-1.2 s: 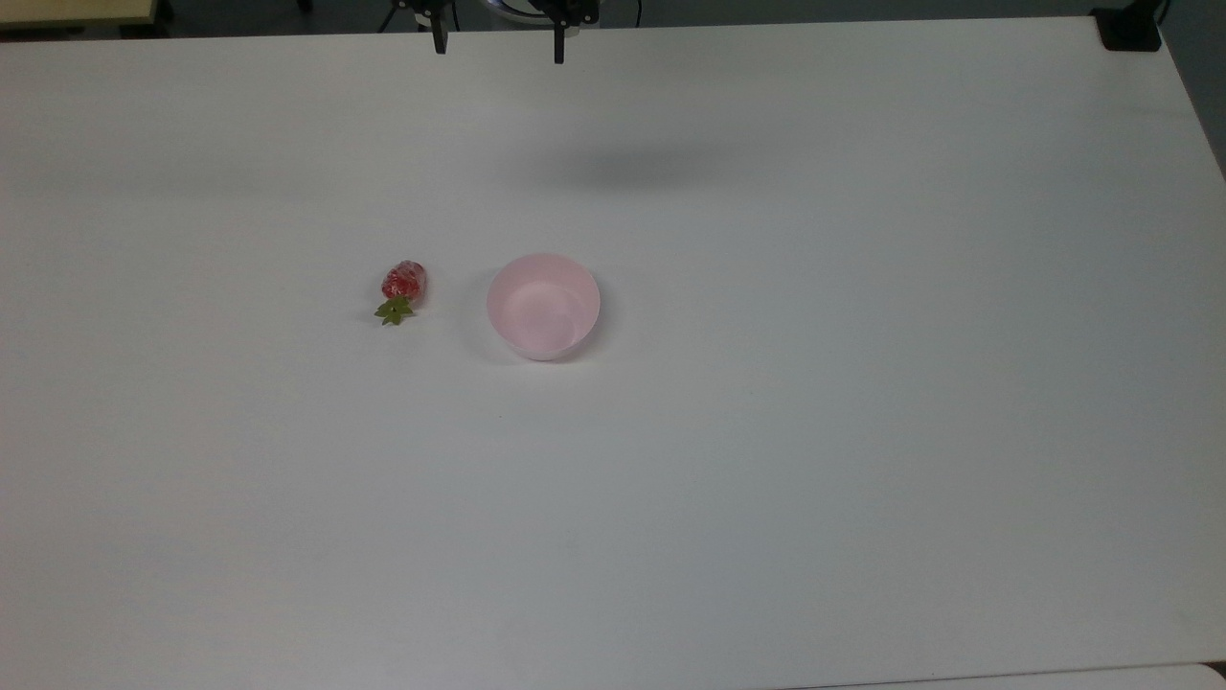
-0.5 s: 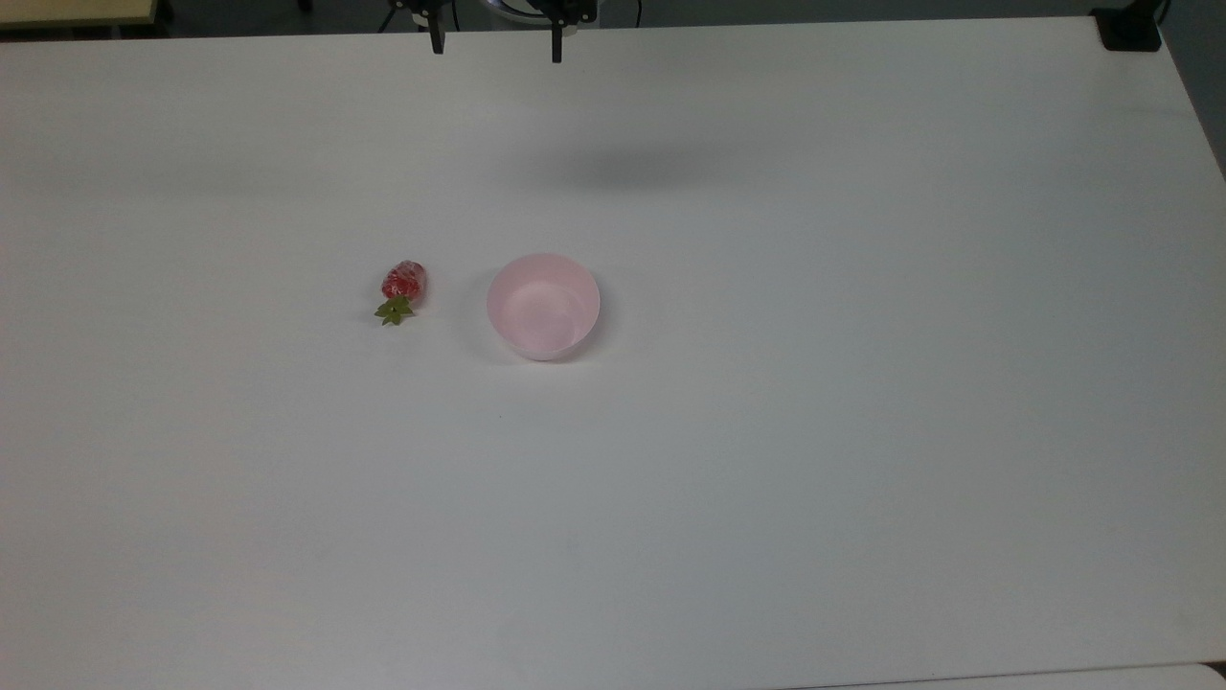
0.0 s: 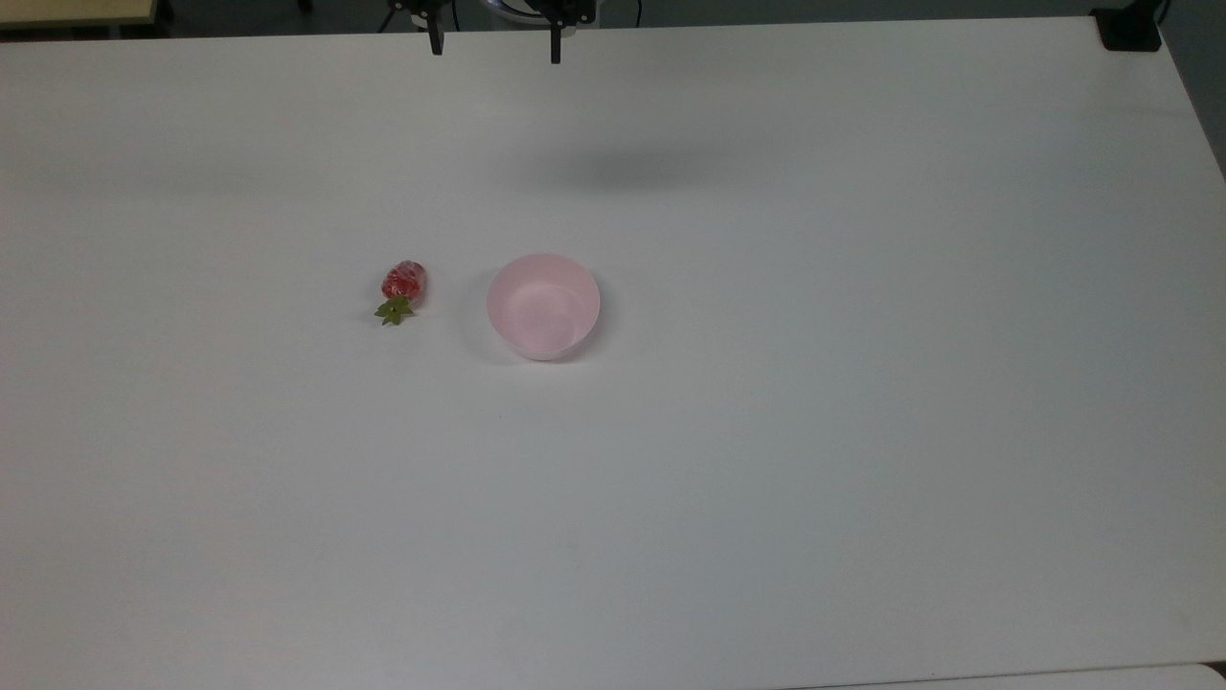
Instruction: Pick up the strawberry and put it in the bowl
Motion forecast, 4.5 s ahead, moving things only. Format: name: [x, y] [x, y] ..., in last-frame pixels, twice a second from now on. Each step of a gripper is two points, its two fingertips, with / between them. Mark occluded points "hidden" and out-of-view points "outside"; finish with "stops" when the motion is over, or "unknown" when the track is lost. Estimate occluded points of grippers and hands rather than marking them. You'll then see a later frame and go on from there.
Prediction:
red strawberry with green leaves: [400, 291] [400, 291] [400, 291] [400, 291] [400, 291] [407, 295] [435, 291] [486, 287] [526, 308] [527, 312]
gripper: [443, 52]/[547, 58] [361, 67]/[463, 71] [297, 162]/[383, 182] [333, 242]/[407, 261] [354, 281]/[424, 298] [398, 297]/[431, 304] [388, 290]/[422, 297] [486, 288]/[522, 292] [506, 301]/[558, 308] [495, 210]/[582, 226]

